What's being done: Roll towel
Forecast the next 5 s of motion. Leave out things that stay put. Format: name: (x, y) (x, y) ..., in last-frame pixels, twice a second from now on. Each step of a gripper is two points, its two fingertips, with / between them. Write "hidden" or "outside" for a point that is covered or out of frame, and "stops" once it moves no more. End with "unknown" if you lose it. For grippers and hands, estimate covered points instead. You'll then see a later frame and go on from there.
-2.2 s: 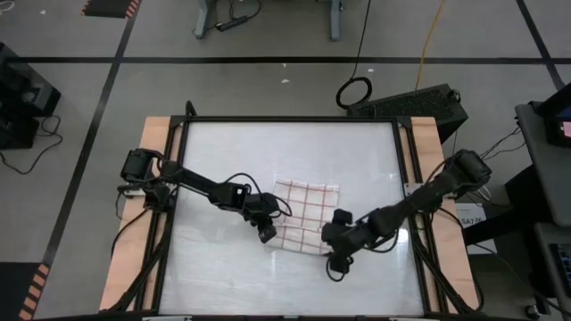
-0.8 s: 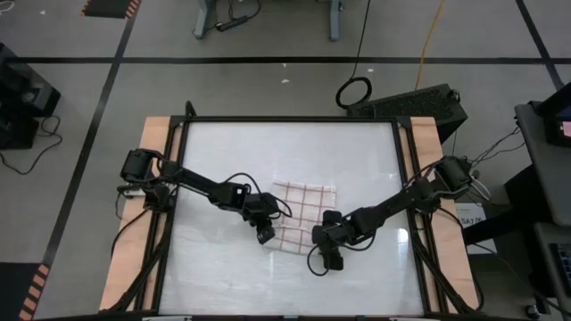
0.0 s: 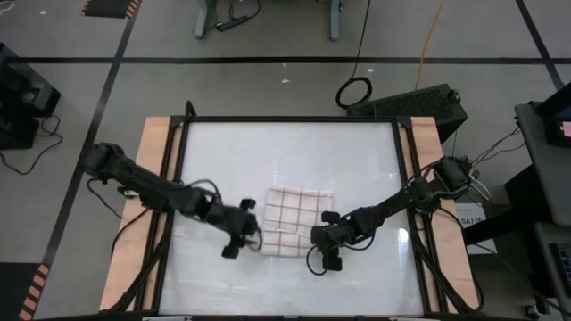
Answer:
white checkered towel: (297, 222) (296, 223) (295, 224) (293, 226) (292, 228) (291, 229) (291, 228) (290, 223) (289, 215) stops
robot's left gripper: (262, 230)/(259, 241) (278, 241)/(274, 258) (275, 238)/(273, 255) (267, 250)/(267, 252) (266, 251)/(266, 253) (263, 245)/(263, 245) (263, 242)/(263, 243) (266, 233)/(266, 233) (267, 229)/(267, 229) (266, 227)/(266, 228) (266, 223)/(268, 226)
robot's right gripper: (321, 251)/(321, 244) (319, 246)/(319, 243) (318, 246)/(318, 243) (318, 248)/(318, 245) (318, 263)/(318, 261) (315, 255)/(314, 250) (314, 244)/(315, 232) (319, 256)/(321, 235) (311, 245)/(312, 226) (309, 236)/(309, 231) (310, 239)/(310, 238)

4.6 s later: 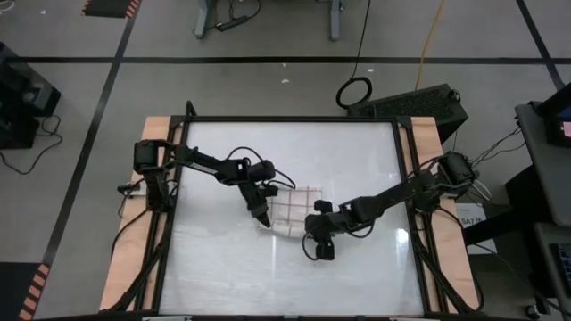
robot's left gripper: (267, 225)/(268, 226) (265, 223)/(266, 226) (265, 215)/(264, 224) (262, 220)/(263, 237) (266, 225)/(266, 244) (262, 219)/(261, 239) (261, 233)/(261, 234) (259, 236)/(259, 236) (258, 239)/(258, 239) (260, 229)/(260, 229) (260, 228)/(260, 229)
robot's right gripper: (308, 237)/(308, 234) (309, 239)/(310, 238) (307, 236)/(307, 236) (305, 231)/(305, 231) (302, 232)/(302, 231) (302, 234)/(302, 234) (304, 238)/(304, 238) (306, 237)/(306, 231) (311, 228)/(310, 212) (308, 240)/(308, 224) (304, 237)/(304, 219)

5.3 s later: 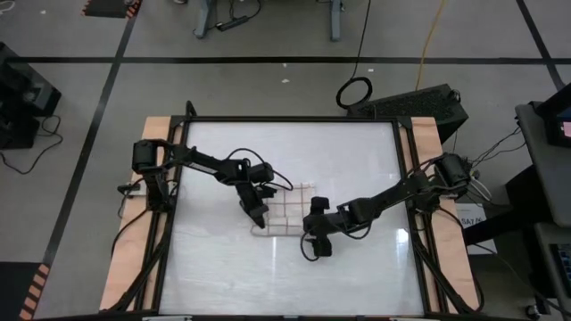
white checkered towel: (285, 210) (285, 209) (285, 208) (284, 207) (284, 207) (284, 207) (284, 208) (284, 210) (283, 215) (283, 221) (283, 224)
robot's left gripper: (261, 227)/(261, 227) (261, 227)/(262, 227) (259, 222)/(262, 224) (257, 214)/(263, 218) (247, 202)/(249, 211) (257, 213)/(255, 229) (261, 209)/(258, 229) (259, 210)/(258, 225) (257, 227)/(257, 229) (257, 232)/(257, 235) (255, 239)/(255, 240)
robot's right gripper: (305, 238)/(304, 220) (305, 235)/(305, 217) (305, 235)/(305, 219) (305, 234)/(305, 219) (306, 234)/(306, 219) (306, 234)/(306, 219) (306, 234)/(306, 219) (306, 233)/(306, 219) (305, 237)/(305, 229) (308, 236)/(307, 234) (308, 236)/(308, 229)

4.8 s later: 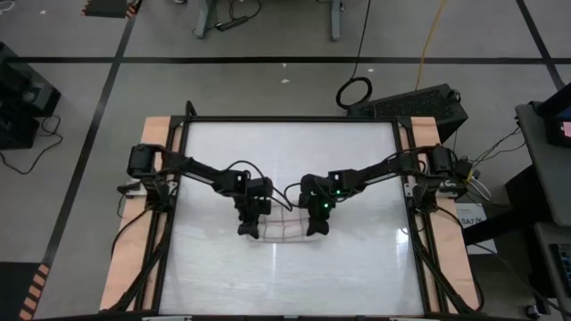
white checkered towel: (283, 224) (283, 224) (283, 219) (283, 215) (284, 211) (284, 211) (285, 211) (285, 212) (284, 217) stops
robot's left gripper: (257, 236)/(256, 238) (256, 236)/(256, 237) (258, 227)/(258, 228) (258, 227)/(259, 228) (259, 226)/(259, 227) (259, 226)/(259, 227) (259, 226)/(260, 227) (260, 221)/(261, 225) (251, 215)/(252, 223) (258, 209)/(257, 222) (264, 220)/(263, 239)
robot's right gripper: (307, 235)/(308, 231) (310, 229)/(310, 216) (312, 233)/(313, 216) (309, 233)/(308, 215) (310, 229)/(308, 213) (311, 229)/(309, 211) (312, 225)/(310, 212) (311, 224)/(310, 219) (313, 228)/(311, 223) (313, 232)/(312, 227) (314, 233)/(313, 229)

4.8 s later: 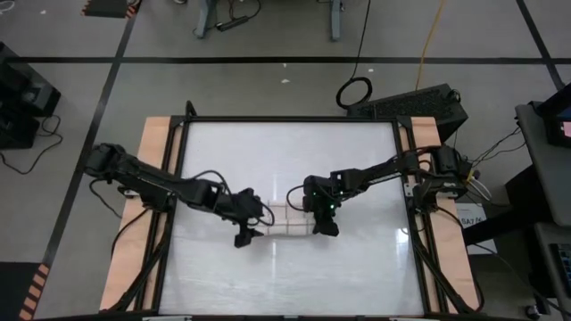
robot's left gripper: (264, 216)/(263, 234) (264, 217)/(265, 235) (260, 229)/(260, 233) (259, 225)/(258, 229) (258, 226)/(257, 229) (257, 229)/(257, 231) (257, 229)/(257, 231) (255, 222)/(255, 232) (255, 214)/(256, 229) (259, 221)/(260, 235) (263, 217)/(264, 234)
robot's right gripper: (314, 232)/(313, 228) (314, 234)/(313, 231) (314, 234)/(313, 230) (314, 230)/(314, 221) (317, 224)/(317, 209) (314, 233)/(312, 217) (310, 232)/(308, 218) (309, 229)/(309, 226) stops

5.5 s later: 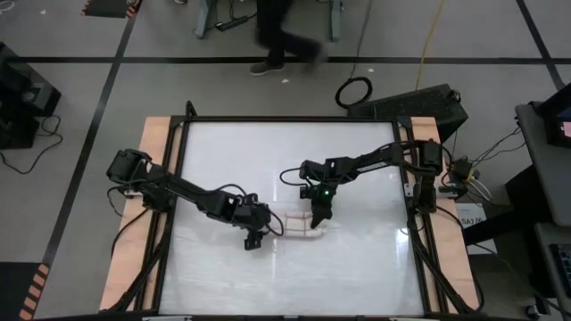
robot's left gripper: (264, 219)/(265, 235) (265, 226)/(265, 227) (266, 222)/(266, 225) (265, 221)/(266, 224) (265, 221)/(265, 223) (265, 221)/(265, 223) (267, 214)/(268, 219) (263, 203)/(265, 212) (274, 212)/(274, 214) (266, 212)/(266, 212) (268, 212)/(268, 213)
robot's right gripper: (312, 227)/(312, 226) (314, 224)/(314, 216) (316, 226)/(314, 211) (310, 228)/(310, 216) (311, 222)/(311, 216) (311, 213)/(311, 212) (309, 214)/(309, 214) (309, 213)/(309, 213) (308, 212)/(308, 212) (309, 212)/(309, 212) (298, 207)/(298, 207)

